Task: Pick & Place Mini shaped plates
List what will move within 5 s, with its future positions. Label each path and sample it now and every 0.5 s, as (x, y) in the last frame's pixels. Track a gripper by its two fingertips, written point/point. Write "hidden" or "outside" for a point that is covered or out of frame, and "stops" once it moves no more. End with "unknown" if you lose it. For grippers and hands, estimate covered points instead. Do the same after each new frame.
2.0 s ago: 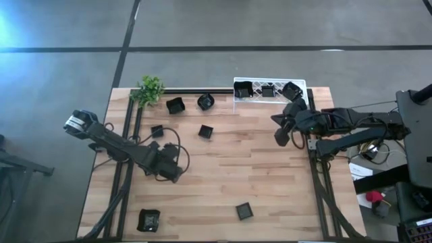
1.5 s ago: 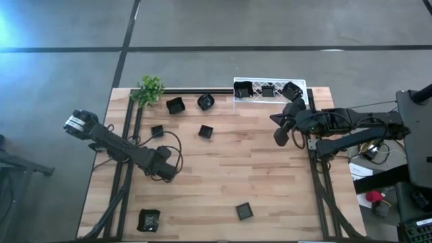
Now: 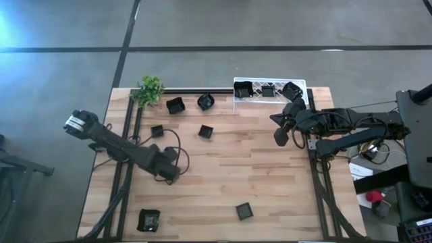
black wavy-edged mini bowl: (168, 155) (193, 153) (203, 158) (213, 162) stops
robot's left gripper: (169, 164)/(169, 164) (194, 162)/(194, 162) (209, 167)/(209, 167) (212, 171)/(212, 171) (209, 173)/(209, 173) (209, 174)/(209, 174) (210, 173)/(209, 175) (211, 169)/(210, 171) (202, 157)/(202, 160) (193, 144)/(193, 146) (193, 143)/(193, 146)
robot's right gripper: (270, 117)/(270, 117) (270, 117)/(270, 117) (270, 117)/(270, 117) (270, 117)/(270, 117) (270, 117)/(270, 117) (270, 117)/(270, 117) (270, 117)/(270, 117) (265, 122)/(265, 122) (248, 140)/(248, 140) (238, 150)/(238, 150) (226, 155)/(227, 152)

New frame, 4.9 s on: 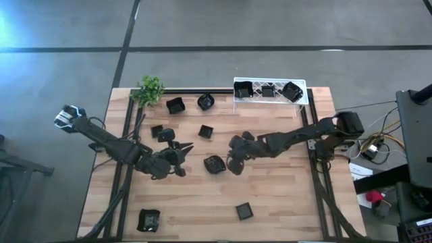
black wavy-edged mini bowl: (215, 165) (215, 165) (215, 165) (215, 165) (215, 165) (215, 165) (215, 165) (214, 166) (215, 165) (224, 149) (251, 118)
robot's right gripper: (228, 155)/(229, 152) (223, 155)/(225, 153) (220, 156)/(221, 154) (220, 156)/(221, 154) (220, 158)/(221, 156) (220, 159)/(222, 157) (220, 160)/(221, 158) (216, 163)/(217, 161) (217, 159)/(217, 159) (227, 142)/(227, 142) (258, 111)/(258, 111)

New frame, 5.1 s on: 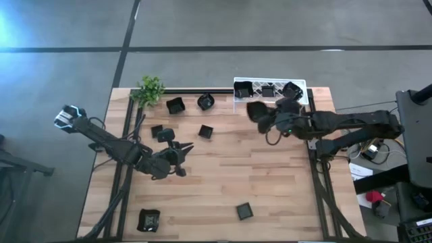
black wavy-edged mini bowl: (257, 111) (280, 90) (296, 86) (294, 88) stops
robot's right gripper: (265, 108)/(265, 108) (289, 93)/(289, 93) (304, 89)/(304, 89) (304, 92)/(304, 92) (302, 91)/(302, 91) (301, 91)/(303, 91) (299, 91)/(304, 91) (293, 96)/(295, 96) (271, 126)/(272, 125) (255, 184)/(255, 182) (248, 196)/(248, 195)

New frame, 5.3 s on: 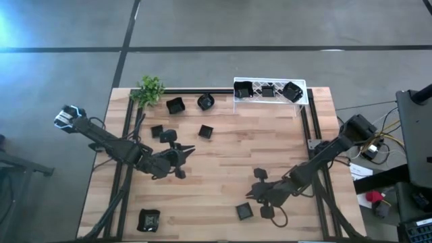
black square mini plate: (244, 211) (244, 211) (244, 211) (244, 211) (244, 211) (244, 209) (244, 205) (244, 200) (256, 148) (269, 96) (273, 89)
robot's left gripper: (194, 146)/(195, 148) (197, 153)/(197, 156) stops
robot's right gripper: (246, 198)/(246, 196) (241, 204)/(241, 202) (242, 207)/(242, 206) (242, 207)/(241, 203) (243, 205)/(242, 201) (244, 206)/(243, 203) (244, 207)/(244, 207) (246, 194)/(246, 194) (259, 137)/(259, 137) (275, 99)/(275, 99) (278, 92)/(278, 92)

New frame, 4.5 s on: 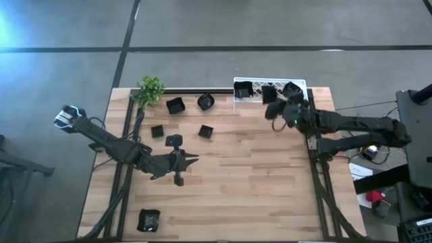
robot's left gripper: (199, 156)/(199, 158) (199, 156)/(199, 158) (199, 156)/(199, 158) (199, 156)/(199, 158) (199, 156)/(199, 158) (198, 155)/(198, 157) (193, 164)/(193, 167) (189, 160)/(189, 162) (189, 156)/(189, 158) stops
robot's right gripper: (275, 99)/(275, 99) (278, 92)/(278, 92) (274, 91)/(274, 91) (274, 91)/(274, 91) (273, 91)/(275, 91) (275, 89)/(277, 88) (261, 112)/(261, 112) (253, 136)/(253, 136) (246, 146)/(246, 146) (231, 151)/(231, 151) (227, 151)/(227, 151)

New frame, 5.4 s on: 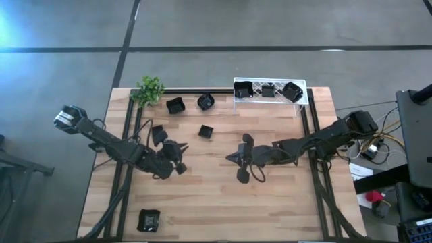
robot's left gripper: (187, 144)/(188, 146) (187, 142)/(188, 143) (190, 133)/(191, 134) (196, 132)/(197, 133) (199, 129)/(202, 131) stops

